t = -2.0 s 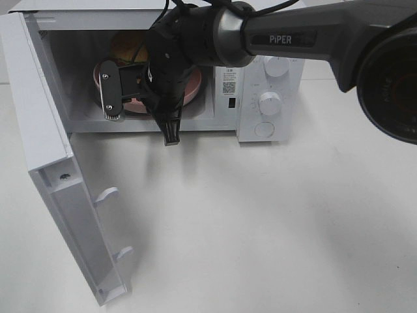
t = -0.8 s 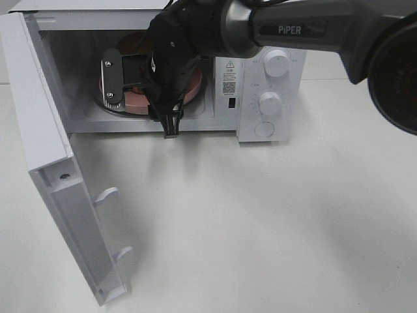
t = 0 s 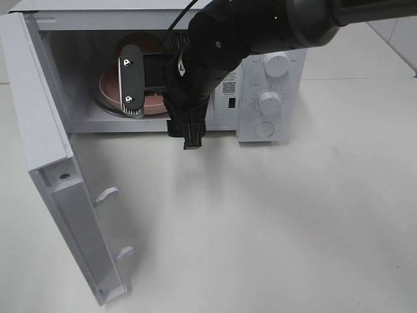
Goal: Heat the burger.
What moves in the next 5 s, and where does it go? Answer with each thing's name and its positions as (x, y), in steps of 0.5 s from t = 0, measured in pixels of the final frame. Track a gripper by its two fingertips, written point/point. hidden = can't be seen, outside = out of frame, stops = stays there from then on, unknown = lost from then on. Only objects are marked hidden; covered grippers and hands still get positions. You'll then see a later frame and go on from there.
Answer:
right gripper: (173, 129)/(177, 80) (192, 135)/(197, 83) (216, 145)/(231, 95) (265, 160)/(288, 107) (332, 176)/(363, 115) (381, 176)/(415, 108) outside outside outside outside outside

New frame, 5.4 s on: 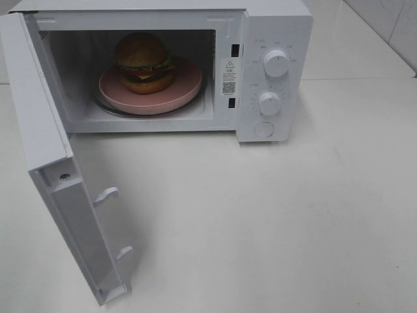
white microwave door: (57, 154) (57, 154) (57, 154) (57, 154) (57, 154) (57, 154) (57, 154) (59, 153) (67, 150) (96, 131) (117, 109)
left gripper: outside outside outside outside outside outside outside outside (32, 119)/(36, 127) (70, 118)/(73, 126) (114, 91)/(116, 98)

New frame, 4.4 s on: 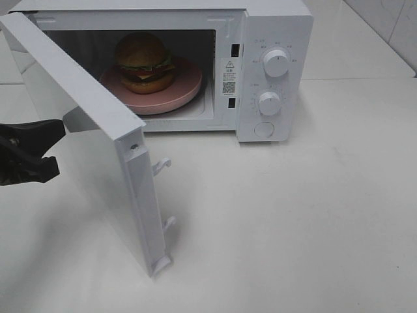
white microwave door: (91, 136) (113, 113) (131, 94) (132, 88) (133, 81) stops
left gripper: (61, 124)/(64, 131) (105, 97)/(108, 103) (147, 73)/(149, 79) (180, 65)/(183, 69) (213, 56)/(216, 60) (216, 74)/(219, 78) (211, 99)/(215, 103) (218, 140)/(223, 145) (188, 161)/(194, 166) (92, 115)/(98, 120) outside

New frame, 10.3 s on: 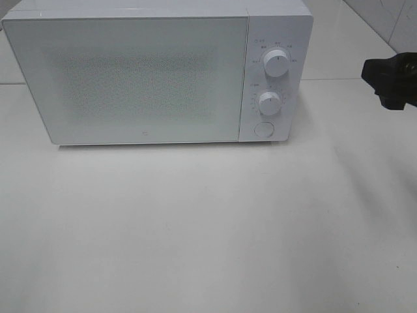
right gripper: (364, 70)/(370, 63) (357, 72)/(386, 67) (328, 90)/(386, 87) (299, 110)/(356, 108) (274, 115)/(332, 115) (255, 109)/(311, 109) (246, 100)/(302, 100) (238, 97)/(293, 97) (235, 100)/(289, 100) (238, 102)/(292, 102) (242, 101)/(295, 101)

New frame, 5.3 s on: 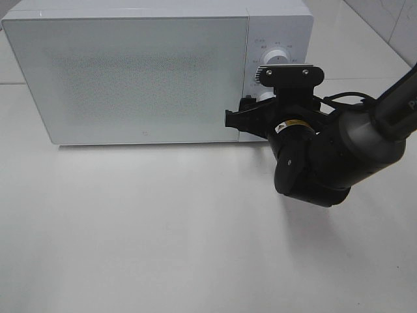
right gripper: (245, 101)/(296, 101) (255, 101)/(285, 101) (257, 101)/(282, 103) (261, 96)/(277, 109) (266, 93)/(271, 114) (270, 93)/(266, 115) (271, 93)/(265, 115) (266, 90)/(261, 119) (256, 84)/(254, 127) (246, 91)/(253, 143) (244, 109)/(261, 158)

